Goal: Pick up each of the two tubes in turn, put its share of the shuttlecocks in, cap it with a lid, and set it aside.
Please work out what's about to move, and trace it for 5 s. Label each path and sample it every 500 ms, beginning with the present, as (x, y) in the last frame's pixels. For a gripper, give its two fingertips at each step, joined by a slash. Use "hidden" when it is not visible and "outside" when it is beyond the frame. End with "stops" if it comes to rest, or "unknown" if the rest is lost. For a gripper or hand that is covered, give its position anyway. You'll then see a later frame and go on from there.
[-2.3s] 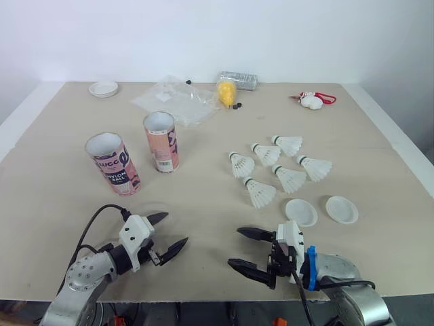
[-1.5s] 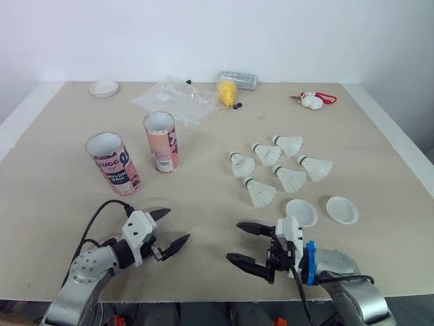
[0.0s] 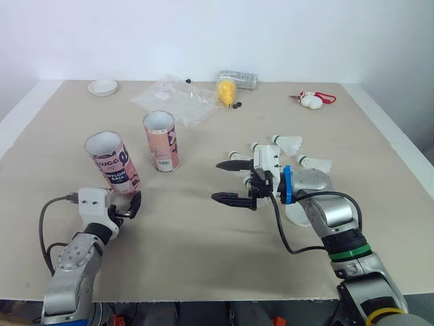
pink shuttlecock tube: (114, 164) (115, 162) (115, 161) (119, 166) (154, 194) (173, 194) (192, 194) (204, 194) (204, 193) (205, 192) (207, 189)
white shuttlecock: (259, 192) (259, 192) (259, 192) (259, 192) (259, 192) (260, 192) (261, 192) (261, 191) (260, 189) (256, 184) (247, 172)
left gripper: (108, 190)/(140, 191) (112, 182)/(142, 183) (113, 175)/(143, 176) (118, 179)/(142, 184) (149, 202)/(163, 220) (164, 202)/(174, 221) (178, 202)/(184, 222) (187, 202)/(190, 222) (188, 203)/(191, 223) (189, 203)/(193, 223) (192, 201)/(196, 221)
right gripper: (216, 166)/(211, 196) (216, 165)/(211, 196) (218, 165)/(211, 195) (225, 162)/(218, 192) (246, 161)/(233, 188) (252, 173)/(235, 195) (258, 186)/(237, 202) (261, 193)/(242, 204) (260, 194)/(249, 200) (257, 193)/(254, 195) (253, 182)/(251, 184)

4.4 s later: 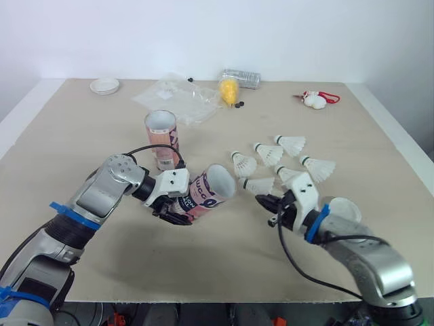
pink shuttlecock tube: (204, 193) (207, 190) (207, 188) (198, 189) (189, 191) (192, 189) (195, 188) (198, 187) (202, 186) (207, 184) (206, 184)
white shuttlecock: (258, 187) (249, 174) (235, 167) (205, 182) (197, 184) (200, 183) (203, 181) (205, 180) hidden hidden hidden
white shuttlecock: (241, 164) (241, 164) (241, 164) (241, 164) (241, 164) (248, 145) (255, 126) (261, 107) (240, 138) (219, 170) (214, 175)
left gripper: (188, 203)/(192, 223) (191, 201)/(196, 221) (192, 200)/(197, 220) (184, 200)/(189, 221) (176, 202)/(180, 222) (179, 200)/(183, 221) (182, 199)/(186, 219) (185, 198)/(189, 217) (189, 196)/(193, 216) (193, 195)/(197, 215) (193, 194)/(197, 214)
right gripper: (258, 195)/(255, 197) (254, 184)/(252, 186) (254, 172)/(250, 176) (275, 156)/(254, 167) (246, 165)/(224, 175) (251, 150)/(236, 157) (256, 134)/(247, 139) (261, 119)/(259, 122) (252, 125)/(250, 147) (244, 131)/(241, 173) (290, 156)/(269, 174)

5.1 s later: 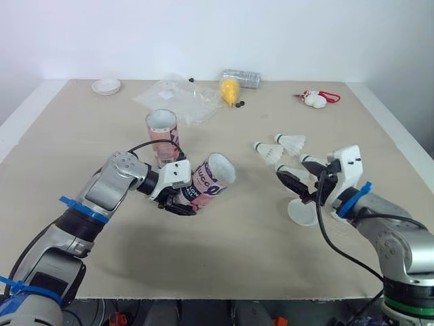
white shuttlecock: (292, 177) (272, 180) (263, 179) (266, 179) (270, 179) (273, 179) (275, 178) (276, 178) (278, 176) (282, 173) (281, 162)
right gripper: (302, 162)/(277, 173) (303, 182)/(279, 190) (293, 177)/(270, 187) (288, 178)/(266, 188) (283, 179)/(262, 190) (279, 180)/(258, 192) (281, 179)/(259, 189) (282, 177)/(260, 186) (279, 176)/(263, 182) (272, 174)/(270, 176) (274, 168)/(272, 170)

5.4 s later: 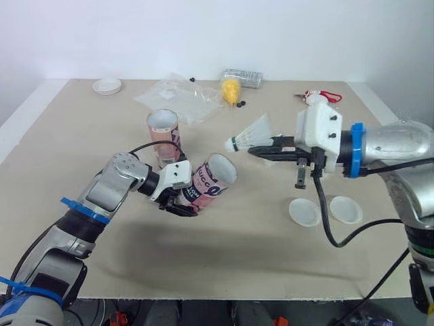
pink shuttlecock tube: (207, 184) (207, 184) (209, 185) (215, 187) (218, 188) (220, 188) (223, 188) (227, 187) (230, 187) (231, 189) (232, 191)
white shuttlecock: (252, 135) (235, 159) (218, 175) (224, 179) hidden hidden hidden hidden (231, 178) (232, 181) (234, 184)
left gripper: (194, 195)/(198, 215) (194, 195)/(198, 215) (196, 196)/(200, 215) (201, 198)/(205, 218) (203, 198)/(207, 218) (205, 198)/(210, 218) (211, 198)/(217, 217) (221, 196)/(229, 215) (229, 195)/(239, 214) (230, 197)/(240, 216) (231, 199)/(240, 219)
right gripper: (250, 148)/(248, 151) (240, 158)/(238, 168) (242, 127)/(239, 162) (233, 154)/(233, 159) (226, 167)/(227, 172) (220, 180)/(221, 184) (229, 187)/(230, 190) (261, 184)/(261, 187) (288, 182)/(287, 186) (294, 187)/(293, 193) (301, 191)/(299, 200)

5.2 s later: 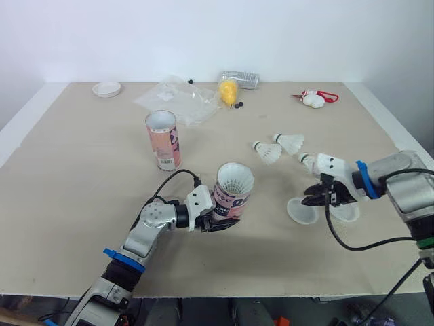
white plastic lid: (302, 213) (303, 213) (298, 190) (265, 168) (240, 168) (238, 170) (237, 171) stops
right gripper: (303, 193)/(301, 202) (301, 197)/(300, 202) (295, 173)/(293, 178) (259, 148)/(259, 153) (230, 148)/(231, 153) (228, 152)/(230, 156) (227, 154)/(229, 158) (229, 151)/(230, 156) (236, 130)/(238, 143) (231, 146)/(233, 155) (226, 166)/(227, 171)

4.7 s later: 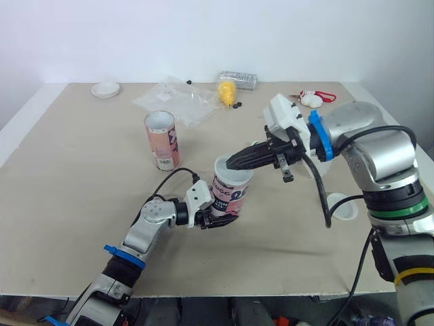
pink shuttlecock tube: (231, 187) (231, 187) (229, 187) (226, 188) (223, 189) (224, 189) (225, 188) (224, 188) stops
white plastic lid: (234, 170) (233, 170) (230, 171) (227, 172) (224, 173) (226, 172) (227, 172) (226, 172) (225, 173) stops
left gripper: (230, 197)/(239, 216) (230, 197)/(239, 216) (228, 197)/(237, 216) (225, 197)/(235, 216) (223, 198)/(233, 217) (224, 197)/(233, 216) (225, 197)/(234, 216) (224, 197)/(234, 216) (219, 196)/(230, 218) (212, 195)/(224, 221) (203, 194)/(216, 220)
right gripper: (226, 162)/(227, 167) (226, 169)/(227, 173) (223, 170)/(224, 174) (220, 171)/(221, 175) (217, 172)/(218, 176) (221, 164)/(221, 168) (224, 157)/(225, 161) (245, 159)/(245, 163) (253, 175)/(251, 188) (244, 196)/(238, 225) (239, 194)/(233, 223)

